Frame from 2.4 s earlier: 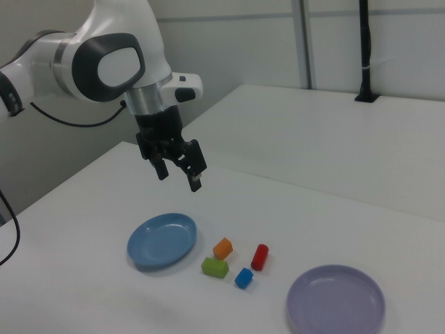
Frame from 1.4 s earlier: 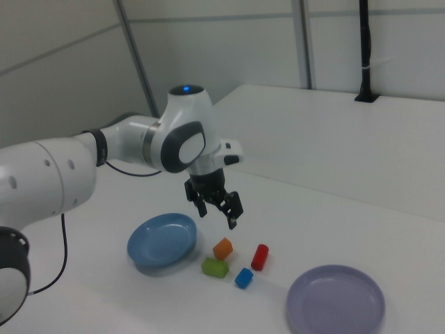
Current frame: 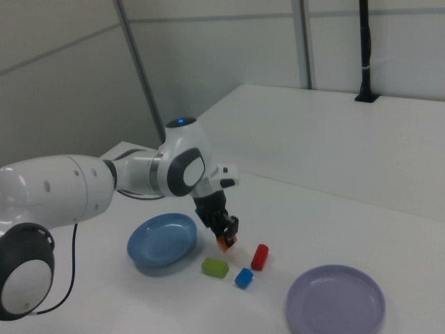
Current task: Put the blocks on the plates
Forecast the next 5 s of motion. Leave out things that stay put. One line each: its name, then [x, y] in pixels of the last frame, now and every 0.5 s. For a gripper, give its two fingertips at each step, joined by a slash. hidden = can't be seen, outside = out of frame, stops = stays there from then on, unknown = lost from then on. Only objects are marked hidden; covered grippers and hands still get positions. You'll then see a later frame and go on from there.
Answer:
orange block: [226, 240] [207, 241] [188, 241] [173, 240] [167, 239] stops
green block: [215, 268] [215, 268] [215, 268] [215, 268] [215, 268] [216, 268] [216, 269] [215, 269] [214, 269] [213, 269] [176, 247]
gripper: [230, 247]/[222, 243] [199, 228]/[191, 225] [182, 233]/[173, 230] [196, 234]/[176, 226] [239, 251]/[208, 250] [236, 264]/[205, 264] [236, 268]/[204, 268] [235, 266]/[203, 266] [230, 276]/[199, 275] [224, 277]/[202, 277] [194, 253]/[172, 254]

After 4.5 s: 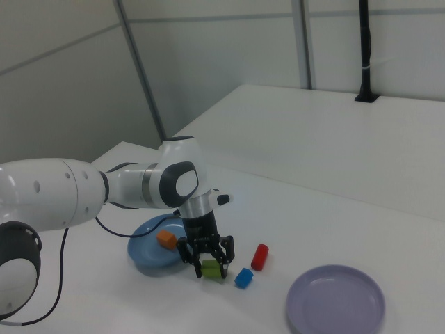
green block: [213, 269] [176, 247] [167, 246] [166, 249] [166, 249] [166, 249] [166, 249] [166, 249] [166, 249] [166, 249] hidden
red cylinder block: [259, 257] [259, 257] [259, 257] [259, 257] [259, 257] [261, 258] [266, 260] [277, 263] [313, 271] [337, 285] [348, 309]
gripper: [224, 277]/[202, 277] [194, 253]/[172, 254] [161, 249]/[143, 249] [178, 240]/[153, 239] [245, 252]/[218, 245] [267, 264]/[240, 255] [276, 265]/[261, 258] [277, 263]/[267, 259] [324, 261]/[312, 256] [352, 288]/[340, 282] [358, 313]/[345, 305]

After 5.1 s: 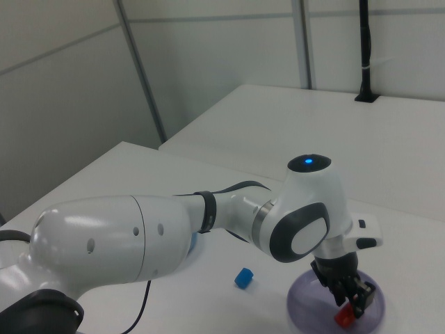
blue cube: [244, 278] [244, 278] [244, 278] [244, 279] [244, 279] [251, 280] [280, 280] [303, 282] [315, 288] [326, 293] [326, 292]
gripper: [359, 314]/[344, 305] [343, 306]/[310, 287] [279, 283]/[249, 269] [248, 285]/[220, 273] [248, 288]/[229, 280] [252, 290]/[240, 285] [279, 278]/[267, 272] [317, 297]/[304, 289] [324, 301]/[309, 292] [322, 288]/[292, 269] [258, 242]/[229, 228]

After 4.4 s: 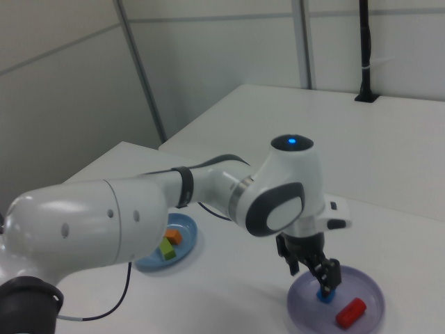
gripper: [325, 294]/[297, 276] [269, 248]/[240, 233] [196, 219]/[167, 209] [183, 205]/[154, 195] [190, 200]/[161, 189] [191, 197]/[160, 186] [196, 191]/[165, 179] [200, 191]/[168, 178] stops

